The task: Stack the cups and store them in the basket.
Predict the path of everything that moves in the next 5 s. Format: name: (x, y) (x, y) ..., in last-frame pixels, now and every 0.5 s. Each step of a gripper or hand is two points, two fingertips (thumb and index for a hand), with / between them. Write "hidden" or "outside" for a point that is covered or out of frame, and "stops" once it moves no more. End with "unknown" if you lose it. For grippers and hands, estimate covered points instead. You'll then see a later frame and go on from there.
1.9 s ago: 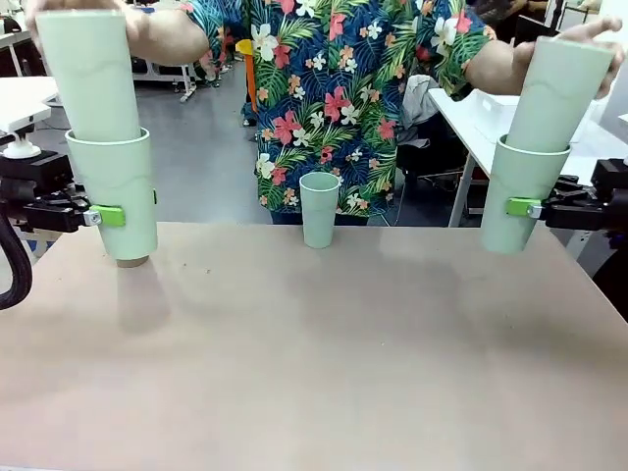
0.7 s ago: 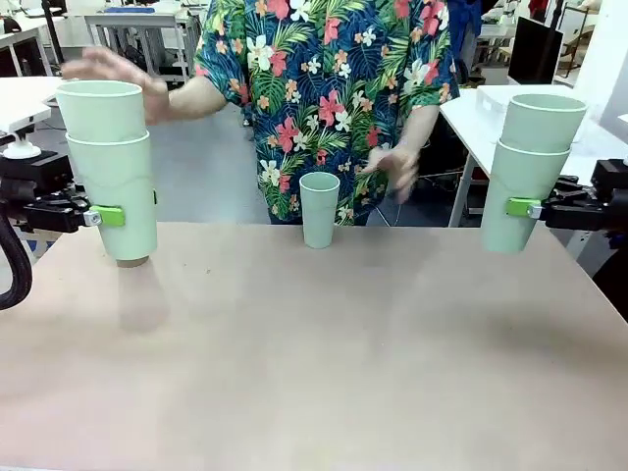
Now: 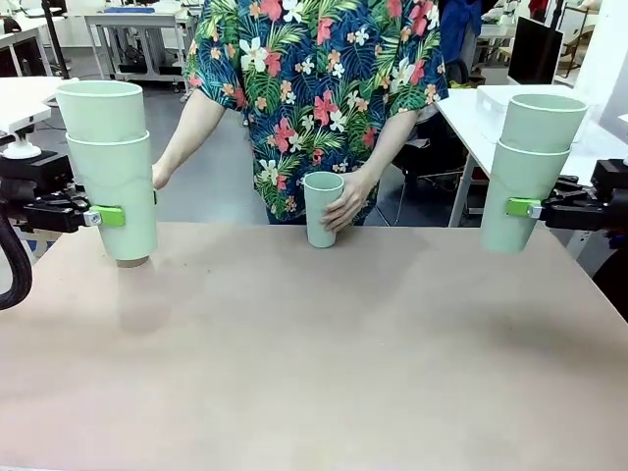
brown plastic cup: (126, 226) (110, 123) (97, 39) (93, 27) (93, 33) (99, 70) (101, 94) (102, 102) stops
green plastic cup: (323, 209) (410, 113) (488, 37) (536, 43) (560, 65) (552, 103) (549, 108) (546, 112) stops
hand on the left: (145, 200)/(116, 208) (138, 108)/(86, 109) (131, 31)/(61, 27) (129, 17)/(54, 13) (130, 13)/(47, 12) (136, 33)/(44, 35) (133, 48)/(60, 41) (125, 44)/(84, 20) (169, 94)/(153, 77) (251, 185)/(245, 193) (264, 203)/(258, 209)
hand on the right: (332, 179)/(326, 208) (406, 98)/(436, 99) (472, 34)/(535, 13) (504, 31)/(586, 17) (517, 48)/(612, 43) (505, 87)/(601, 90) (511, 79)/(596, 80) (526, 63)/(588, 58) (489, 109)/(521, 107) (403, 197)/(410, 205) (376, 205)/(381, 211)

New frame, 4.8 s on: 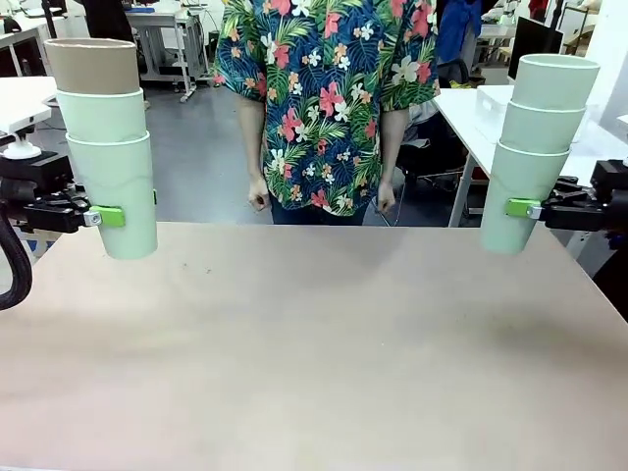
hand on the left: (265, 203)/(259, 209) (262, 203)/(256, 209) (256, 205)/(250, 212) (254, 207)/(247, 214) (263, 210)/(255, 215) (276, 209)/(268, 215) (301, 204)/(294, 212) (343, 197)/(336, 203) outside outside outside
hand on the right: (379, 206)/(384, 212) (372, 204)/(377, 209) outside (371, 194)/(372, 201) (370, 203)/(373, 209) (370, 194)/(373, 200) (372, 180)/(373, 185) outside outside outside (420, 175)/(411, 182)

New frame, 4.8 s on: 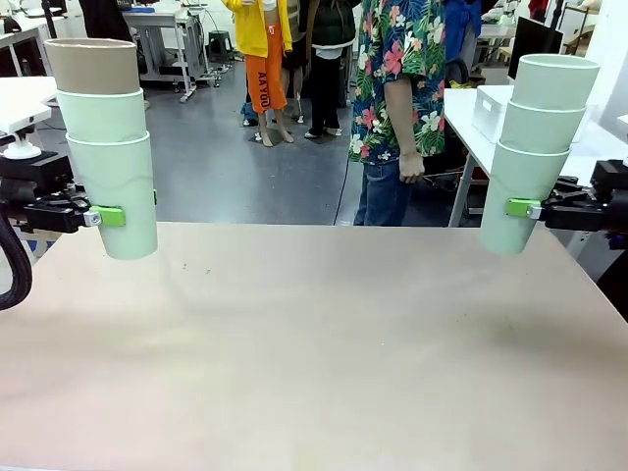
white plastic basket: (530, 114) (530, 114) (530, 114) (529, 113) (520, 110) (506, 95) (493, 82) (484, 83) (479, 86) (461, 97) (420, 120)
hand on the left: outside outside outside (482, 81)/(486, 104) (480, 78)/(478, 95) (478, 60)/(472, 68) (476, 44)/(467, 49) (496, 66)/(485, 73) (498, 77)/(488, 84) (459, 81)/(452, 91) (382, 95)/(383, 111)
hand on the right: (420, 175)/(411, 182) outside outside outside outside outside (523, 70)/(517, 85) (488, 55)/(481, 62) (482, 51)/(474, 53) (484, 62)/(479, 65) (465, 84)/(467, 87)

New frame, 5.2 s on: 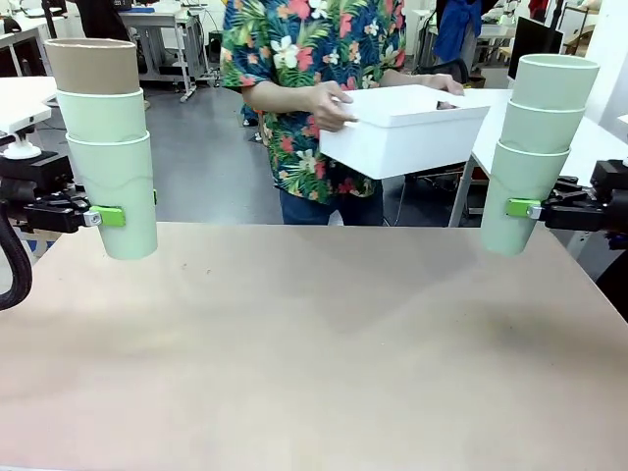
white plastic basket: (403, 130) (367, 145) (337, 159) (331, 199) (332, 238) (336, 249) (339, 244) (336, 243) (333, 239) (332, 236) (329, 233)
hand on the left: (351, 100)/(355, 120) (295, 111)/(289, 130) (256, 122)/(247, 137) (239, 161)/(228, 175) (225, 200)/(215, 215) (223, 206)/(212, 221) (222, 203)/(213, 219) (220, 202)/(211, 218) (221, 194)/(211, 210) (225, 175)/(214, 194) (230, 156)/(220, 176)
hand on the right: (457, 92)/(462, 96) (438, 112)/(446, 121) (419, 130)/(430, 143) (428, 169)/(438, 182) (441, 203)/(452, 215) (449, 211)/(460, 224) (450, 201)/(461, 214) (446, 198)/(457, 212) (446, 202)/(456, 215) (447, 218)/(457, 230) (444, 232)/(454, 242)

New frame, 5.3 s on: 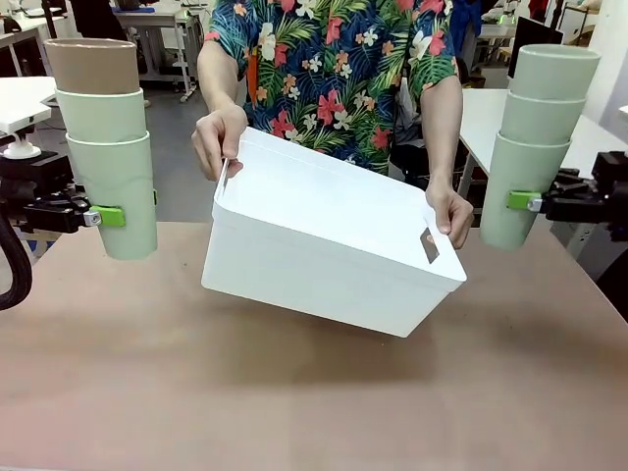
green plastic cup: (519, 189) (507, 121) (417, 139) (407, 175) (397, 211) (388, 247) (385, 256) (382, 264) (379, 269) (379, 275) (380, 284)
green plastic cup: (532, 148) (514, 72) (397, 98) (383, 143) (369, 188) (354, 234) (353, 244) (352, 253) (350, 257) (350, 263) (352, 272)
green plastic cup: (545, 106) (521, 27) (379, 57) (359, 112) (340, 167) (320, 222) (319, 233) (319, 243) (318, 246) (317, 252) (320, 262)
hand on the left: (230, 157)/(220, 177) (230, 158)/(219, 178) (230, 160)/(220, 180) (231, 160)/(221, 179) (233, 160)/(223, 179) (234, 160)/(225, 179) (234, 165)/(225, 185) (234, 171)/(225, 190) (234, 174)/(224, 193) (234, 180)/(225, 198) (237, 177)/(228, 197)
robot's right gripper: (498, 180)/(504, 195) (483, 115)/(483, 130) (407, 137)/(399, 160) (373, 189)/(363, 216) (374, 223)/(364, 253) (374, 248)/(366, 281) (366, 258)/(358, 292) (366, 252)/(357, 289) (387, 212)/(379, 243) (486, 127)/(492, 147) (554, 111)/(570, 125)

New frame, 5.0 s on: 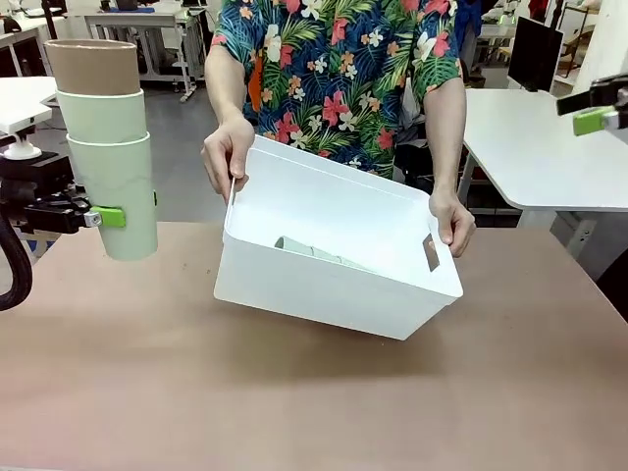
green plastic cup: (117, 194) (117, 194) (117, 194) (117, 194) (118, 189) (125, 165) (132, 141) (194, 119) (240, 116) (262, 141) (284, 166)
green plastic cup: (109, 150) (109, 150) (109, 150) (109, 150) (111, 145) (121, 120) (130, 94) (210, 81) (268, 86) (291, 118) (315, 149)
brown plastic cup: (102, 107) (102, 107) (102, 107) (102, 107) (105, 101) (117, 73) (129, 45) (226, 43) (294, 56) (319, 94) (345, 132)
white plastic basket: (334, 238) (335, 235) (337, 230) (339, 225) (341, 221) (339, 219) (337, 218) (337, 218) (337, 219) stops
hand on the left: (237, 177)/(228, 197) (235, 176)/(226, 195) (230, 186)/(221, 203) (224, 196)/(217, 211) (218, 205)/(213, 219) (216, 208)/(210, 222) (214, 211)/(208, 226) (214, 212)/(208, 226) (213, 212)/(207, 226) stops
hand on the right: (447, 242)/(456, 253) (448, 235)/(458, 246) (450, 208)/(461, 221) (451, 181)/(464, 197) (451, 159)/(465, 176) (448, 154)/(462, 172) (444, 149)/(458, 169) (446, 150)/(459, 170) (446, 151)/(458, 171) stops
robot's left gripper: (127, 220)/(157, 199) (127, 220)/(157, 199) (127, 220)/(157, 199) (127, 220)/(157, 199) (127, 220)/(157, 199) (127, 220)/(157, 199) (137, 174)/(164, 157) (206, 126)/(217, 115) (258, 143)/(261, 131) (290, 179)/(290, 163) (304, 199)/(300, 180)
robot's right gripper: (554, 111)/(570, 125) (551, 123)/(567, 139) stops

